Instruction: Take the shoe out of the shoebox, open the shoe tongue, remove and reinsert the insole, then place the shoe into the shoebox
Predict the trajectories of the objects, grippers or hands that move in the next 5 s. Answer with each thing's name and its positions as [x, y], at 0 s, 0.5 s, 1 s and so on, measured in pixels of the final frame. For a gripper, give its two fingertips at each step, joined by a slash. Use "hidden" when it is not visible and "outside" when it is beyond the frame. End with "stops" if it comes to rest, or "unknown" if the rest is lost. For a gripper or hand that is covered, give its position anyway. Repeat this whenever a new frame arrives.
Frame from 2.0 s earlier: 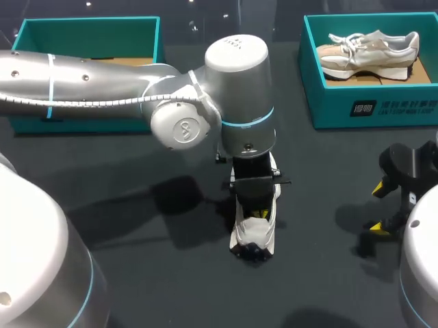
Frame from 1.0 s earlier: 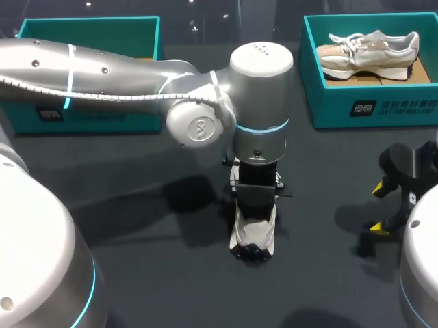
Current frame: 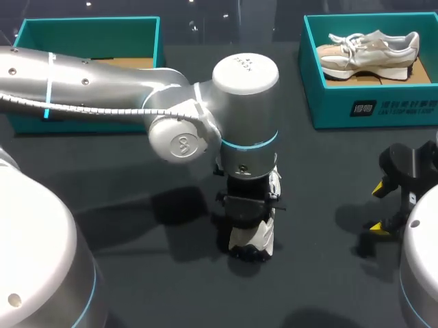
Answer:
robot's left gripper: [251, 234]/[251, 234] [258, 215]/[258, 215] [259, 202]/[258, 202] [262, 198]/[251, 196] [274, 195]/[242, 191] [277, 185]/[243, 182] [272, 160]/[250, 160] [271, 147]/[257, 147] [263, 165]/[252, 164] [260, 195]/[249, 194] [260, 198]/[249, 197]

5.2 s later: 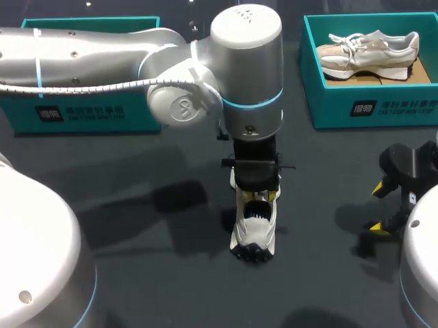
white sneaker with black logo: [255, 204] [255, 204] [255, 204] [255, 204] [255, 204] [255, 204] [255, 204] [255, 204] [255, 204] [255, 198] [255, 189]
robot's left gripper: [267, 198]/[254, 197] [266, 184]/[224, 191] [266, 181]/[226, 195] [258, 179]/[228, 208] [256, 195]/[243, 232] [258, 210]/[250, 247] [259, 220]/[254, 257] [257, 230]/[254, 260] [257, 237]/[255, 257] [253, 246]/[253, 253] [253, 240]/[253, 246]

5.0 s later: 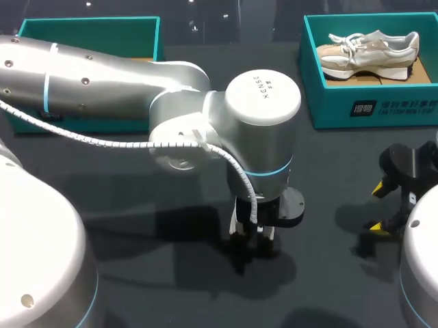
white sneaker with black logo: [255, 189] [244, 154] [220, 116] [196, 78] [163, 47] [118, 29] [73, 11] [54, 0] [69, 4] [76, 15] [70, 31]
robot's left gripper: [253, 240]/[253, 246] [240, 203]/[240, 210] [219, 159]/[219, 165] [212, 134]/[211, 140] [153, 64]/[153, 69] [80, 34]/[80, 38] [37, 27]/[34, 30] [24, 22]/[19, 25] [14, 20]/[7, 22] [12, 21]/[5, 21] [8, 32]/[1, 31]

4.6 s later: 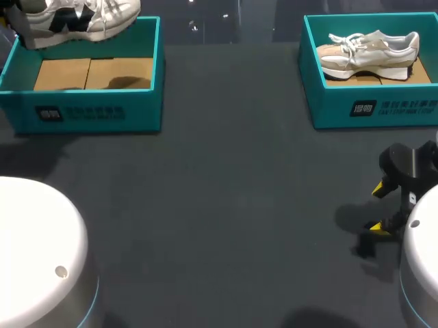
white sneaker with black logo: [77, 17] [71, 34] [74, 47] [79, 65] [86, 78] [90, 83] [91, 88] stops
robot's left gripper: [13, 25]/[6, 25] [7, 32]/[0, 32] [9, 45]/[3, 44] [19, 63]/[13, 62] [26, 76]/[19, 75] [32, 82]/[26, 81] [36, 90]/[30, 89] [38, 96]/[32, 95] [44, 99]/[31, 97] [54, 87]/[20, 84] [40, 65]/[4, 63]

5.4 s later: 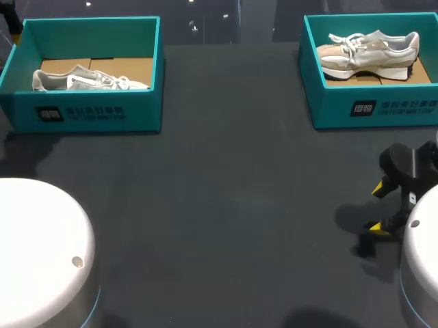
robot's right gripper: [374, 233]/[375, 201] [374, 233]/[375, 201] [383, 172]/[398, 150] [397, 117]/[422, 104] [408, 98]/outside [426, 42]/outside [420, 34]/outside [409, 18]/outside [404, 23]/outside [400, 36]/[433, 28] [398, 44]/[431, 39]

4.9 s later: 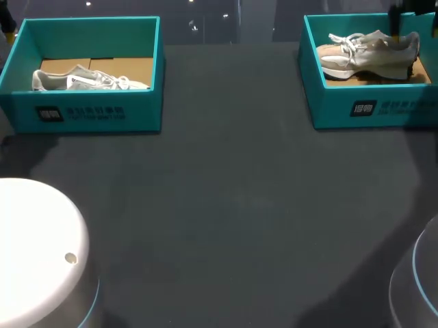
white and beige sneaker: [370, 56] [370, 56] [370, 56] [370, 56] [370, 56] [369, 56] [367, 55] [372, 53] [376, 41] [382, 22] [385, 0]
robot's right gripper: [398, 43]/[430, 37] [401, 50]/[430, 47] [398, 56]/[422, 54] [394, 60]/[418, 59] [397, 61]/[423, 60] [399, 63]/[419, 63] [407, 63]/[414, 63] [417, 57]/[423, 57] [420, 44]/[427, 43] [431, 25]/outside outside

